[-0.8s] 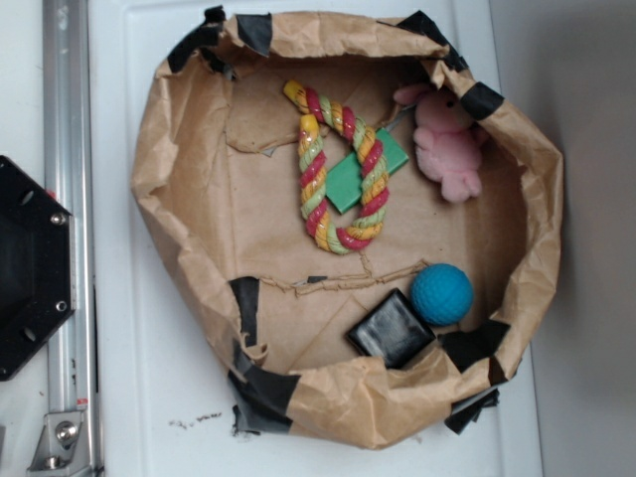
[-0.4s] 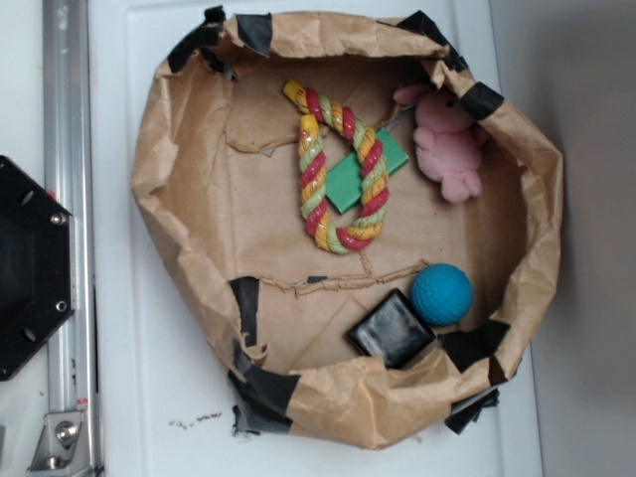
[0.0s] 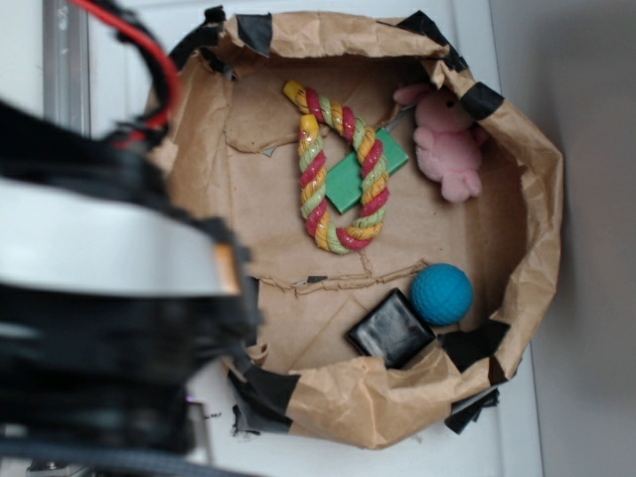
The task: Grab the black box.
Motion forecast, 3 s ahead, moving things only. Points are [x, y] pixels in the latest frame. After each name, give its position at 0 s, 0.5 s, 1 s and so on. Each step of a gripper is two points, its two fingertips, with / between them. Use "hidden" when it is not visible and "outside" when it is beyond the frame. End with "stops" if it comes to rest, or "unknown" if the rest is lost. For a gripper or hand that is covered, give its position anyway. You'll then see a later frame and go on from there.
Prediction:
blue ball: [441, 294] [441, 294] [441, 294] [441, 294] [441, 294] hidden [476, 287]
robot's right gripper: [169, 220]/[205, 357] [314, 189]/[391, 258] [314, 162]/[383, 221] [314, 238]/[372, 305] [367, 271]/[423, 337] [400, 276]/[450, 339] [337, 234]/[368, 279]

